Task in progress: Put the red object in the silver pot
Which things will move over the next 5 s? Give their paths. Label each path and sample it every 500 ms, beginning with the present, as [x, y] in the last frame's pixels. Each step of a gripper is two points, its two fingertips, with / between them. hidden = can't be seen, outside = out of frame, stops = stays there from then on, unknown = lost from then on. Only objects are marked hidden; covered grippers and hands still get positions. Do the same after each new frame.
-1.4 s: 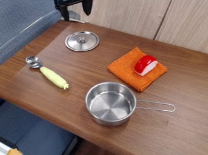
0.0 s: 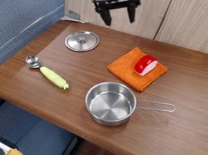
red and white toy sushi: [146, 65] [146, 65] [146, 65] [146, 65] [147, 65] [147, 64] [148, 55] [143, 52] [118, 72] [105, 91] [105, 104]
black robot gripper: [109, 25]/[132, 23] [124, 35]/[148, 36] [134, 46]/[158, 50] [135, 56]/[156, 60] [137, 62]/[155, 67] [138, 65]/[154, 70] [139, 57]/[156, 62] [134, 54]/[152, 59] [109, 74]/[128, 79] [96, 93]/[115, 98] [96, 104]/[114, 110]

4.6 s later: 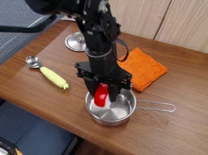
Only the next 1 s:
red and white toy sushi: [102, 94] [106, 104] [109, 104]
black robot gripper: [94, 96]/[112, 102] [96, 103]/[115, 110] [96, 103]/[120, 111]

